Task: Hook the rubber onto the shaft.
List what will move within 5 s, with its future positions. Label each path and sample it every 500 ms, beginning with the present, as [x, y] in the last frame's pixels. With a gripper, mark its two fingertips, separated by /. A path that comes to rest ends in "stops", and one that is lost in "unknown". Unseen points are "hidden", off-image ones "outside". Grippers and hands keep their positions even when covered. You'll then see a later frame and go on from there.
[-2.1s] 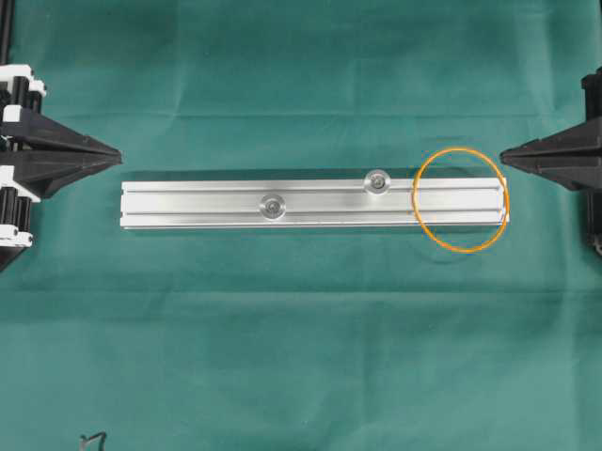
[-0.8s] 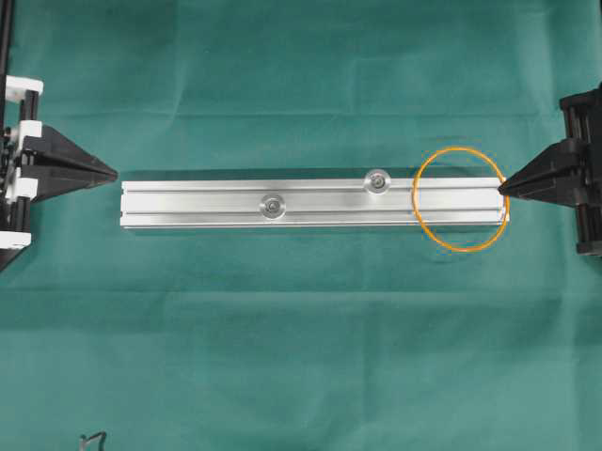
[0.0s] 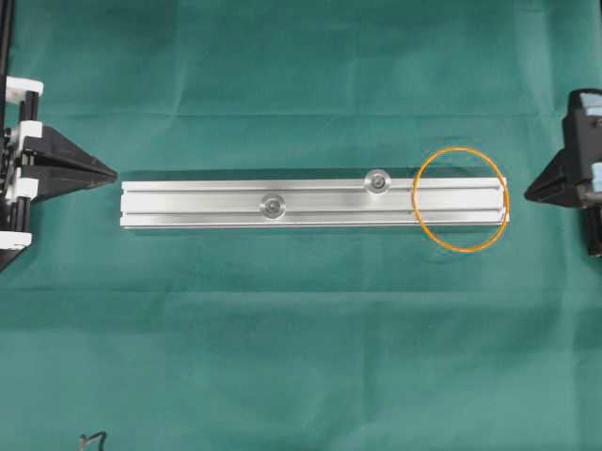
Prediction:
robot's right gripper: [528, 201]/[528, 199] [557, 203]/[557, 201] [557, 204]/[558, 199] [556, 226]/[558, 160] [556, 224]/[558, 159] [537, 224]/[539, 158] [489, 225]/[492, 159] [475, 226]/[478, 160] [475, 226]/[478, 160] [475, 227]/[478, 161] [471, 250]/[471, 186]

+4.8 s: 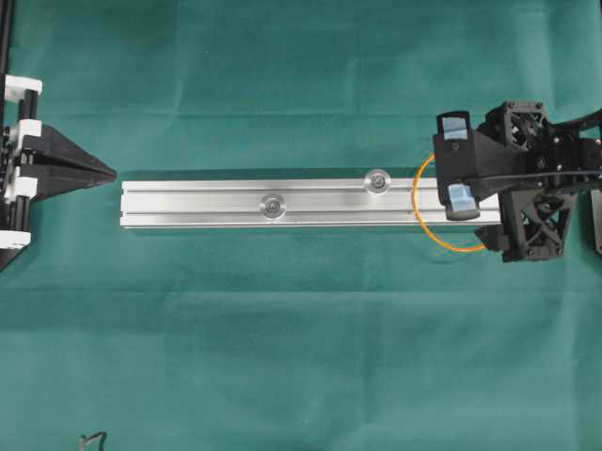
orange rubber ring: [461, 199] [461, 199] [461, 199] [461, 199] [461, 199] [460, 201] [460, 202] [459, 203] [459, 194] [466, 175] [468, 173]
robot's right gripper: [473, 238]/[474, 172] [460, 264]/[461, 201] [460, 288]/[461, 228] [461, 292]/[463, 234] [456, 293]/[459, 236] [462, 267]/[462, 254] [462, 262]/[462, 258] [463, 260]/[463, 256] [467, 243]/[467, 239] [482, 222]/[482, 218] [484, 222]/[484, 217]

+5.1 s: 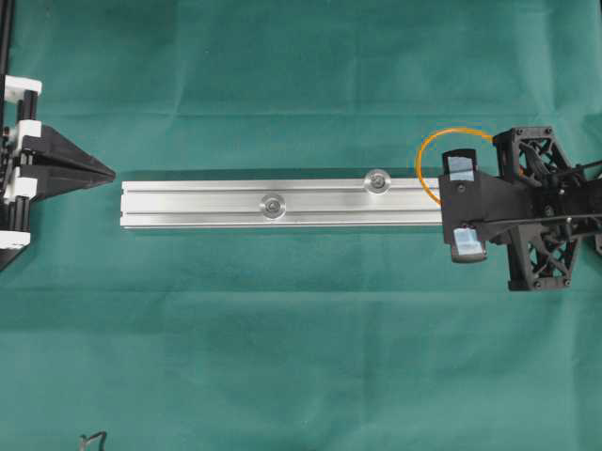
orange rubber ring: [468, 174] [448, 175] [411, 178] [388, 180] [385, 180] [383, 179] [381, 180] [380, 185] [378, 189] [377, 191] [377, 199]
robot's right gripper: [484, 221]/[484, 216] [470, 221]/[470, 216] [424, 228]/[424, 223] [401, 227]/[401, 222] [401, 224]/[401, 219] [401, 224]/[401, 220] [390, 231]/[391, 227] [387, 235]/[387, 231] [386, 235]/[387, 231] [386, 236]/[387, 231] [387, 244]/[387, 239]

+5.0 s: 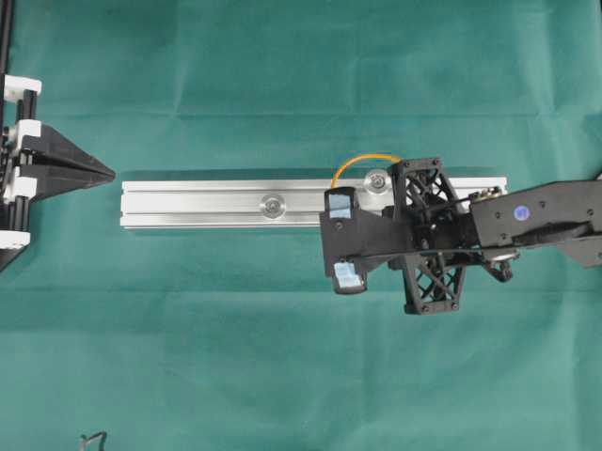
orange rubber ring: [377, 199] [371, 215] [375, 226] [377, 232] [376, 232] [372, 231] [368, 229] [367, 226] [358, 220] [349, 211] [338, 204]
robot's right gripper: [387, 244]/[387, 239] [378, 259]/[378, 255] [377, 280]/[377, 276] [376, 292]/[376, 287] [378, 292]/[378, 287] [373, 292]/[375, 288] [352, 293]/[355, 290] [351, 290]/[354, 288] [332, 280]/[335, 277] [307, 258]/[311, 256] [286, 241]/[290, 239]

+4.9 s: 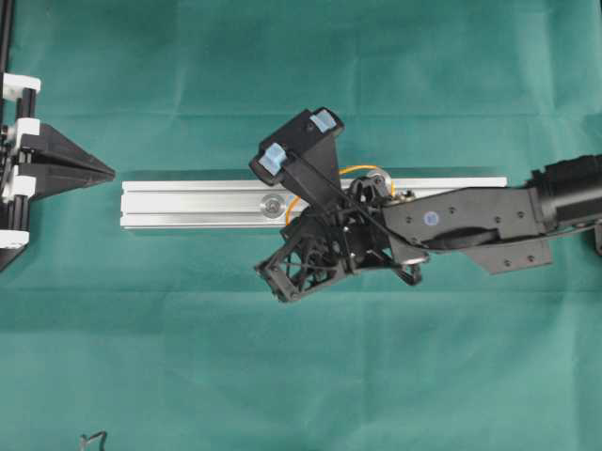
orange rubber ring: [339, 205] [333, 197] [326, 197] [322, 195] [320, 195] [318, 193] [317, 192] [316, 192] [317, 195] [318, 197] [322, 198]
robot's right gripper: [289, 245]/[292, 242] [278, 229]/[282, 227] [264, 227]/[267, 225] [258, 222]/[261, 220] [251, 222]/[254, 220] [246, 219]/[249, 217] [243, 213]/[246, 212] [243, 215]/[246, 213] [242, 220]/[245, 219] [245, 229]/[249, 227] [263, 241]/[266, 239]

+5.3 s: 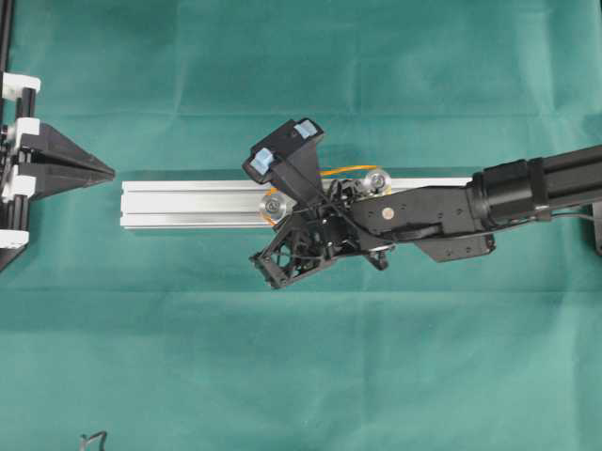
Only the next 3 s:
robot's right gripper: [283, 240]/[286, 238] [299, 237]/[302, 235] [310, 235]/[314, 233] [310, 234]/[313, 232] [289, 249]/[335, 218] [290, 249]/[333, 217] [286, 232]/[330, 199]

